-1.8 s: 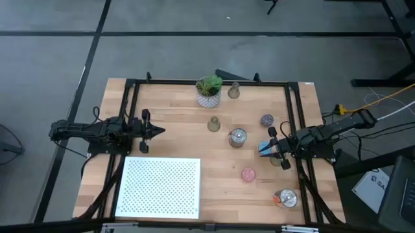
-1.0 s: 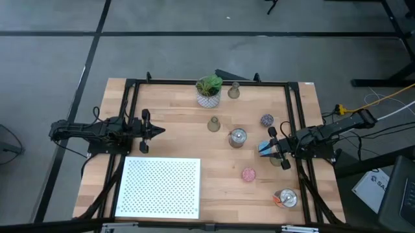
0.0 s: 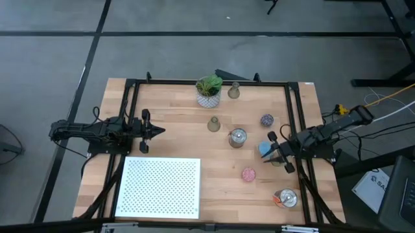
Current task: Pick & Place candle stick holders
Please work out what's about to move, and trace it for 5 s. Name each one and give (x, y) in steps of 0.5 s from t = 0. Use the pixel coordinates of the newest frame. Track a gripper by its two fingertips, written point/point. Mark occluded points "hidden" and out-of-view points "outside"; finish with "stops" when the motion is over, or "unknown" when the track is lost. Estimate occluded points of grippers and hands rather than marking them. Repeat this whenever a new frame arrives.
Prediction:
robot's right gripper: (264, 163)/(262, 159) (272, 174)/(269, 170) (263, 173)/(259, 168) (251, 173)/(246, 156) (246, 160)/(246, 141) (241, 143)/(245, 126) (235, 142)/(239, 126) (234, 144)/(237, 129) (234, 146)/(237, 130) (233, 145)/(236, 131) (228, 144)/(230, 129)

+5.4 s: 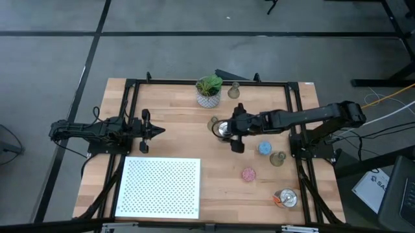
silver-lidded jar with orange tag: (226, 131) (216, 136) (207, 146) (196, 162) (189, 171) (187, 172) stops
robot's right gripper: (223, 140)/(224, 124) (215, 140)/(215, 123) (210, 153)/(207, 134) (200, 172)/(194, 153) (192, 180)/(185, 162) (190, 179)/(183, 161) (185, 182)/(178, 163) stops

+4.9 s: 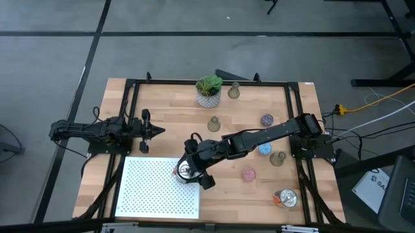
robot's right gripper: (186, 182)/(179, 163) (187, 185)/(178, 165) (186, 182)/(179, 162) (185, 180)/(179, 159) (194, 173)/(188, 152) (210, 170)/(202, 150) (209, 170)/(203, 151) (200, 174)/(195, 154) (199, 176)/(194, 156) (199, 173)/(196, 157) (199, 175)/(197, 165)

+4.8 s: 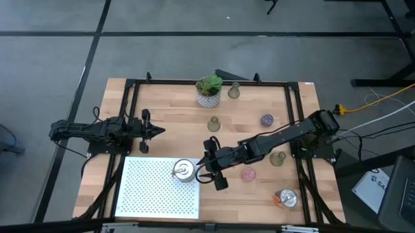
silver-lidded jar with orange tag: (185, 171) (182, 172) (179, 173) (174, 174) (171, 173) (171, 173) (171, 173) (170, 174) (163, 176) (159, 177) (159, 177)
robot's right gripper: (200, 176)/(197, 166) (196, 176)/(194, 167) (190, 177)/(188, 168) (182, 173)/(182, 163) (192, 186)/(190, 177) (189, 192)/(186, 183) (189, 195)/(186, 187) (183, 179)/(181, 171) (177, 177)/(176, 169) (170, 171)/(169, 163) (184, 169)/(182, 162)

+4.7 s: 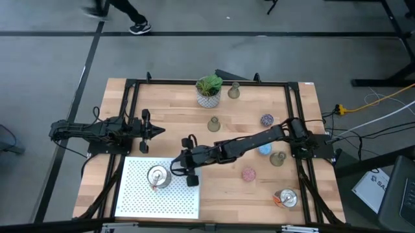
robot's right gripper: (173, 170)/(172, 163) (192, 165)/(189, 157) (224, 150)/(223, 143) (242, 154)/(242, 147) (252, 175)/(249, 168) (260, 178)/(258, 171) (274, 194)/(267, 178) (283, 202)/(279, 181) (287, 206)/(284, 186) (288, 207)/(285, 188) (279, 199)/(279, 181)

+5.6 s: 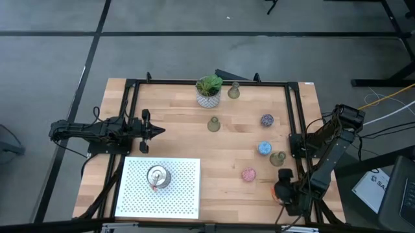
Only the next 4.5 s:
silver-lidded jar with orange tag: (284, 196) (284, 195) (285, 194) (287, 191) (287, 190) (290, 190) (296, 196) (297, 200) (294, 204) (287, 207)
robot's right gripper: (281, 204)/(277, 185) (279, 204)/(278, 186) (279, 204)/(280, 188) (281, 199)/(282, 185) (279, 198)/(281, 181) (286, 197)/(286, 178) (294, 204)/(294, 184) (297, 207)/(298, 188) (297, 207)/(299, 191) (286, 210)/(288, 193)

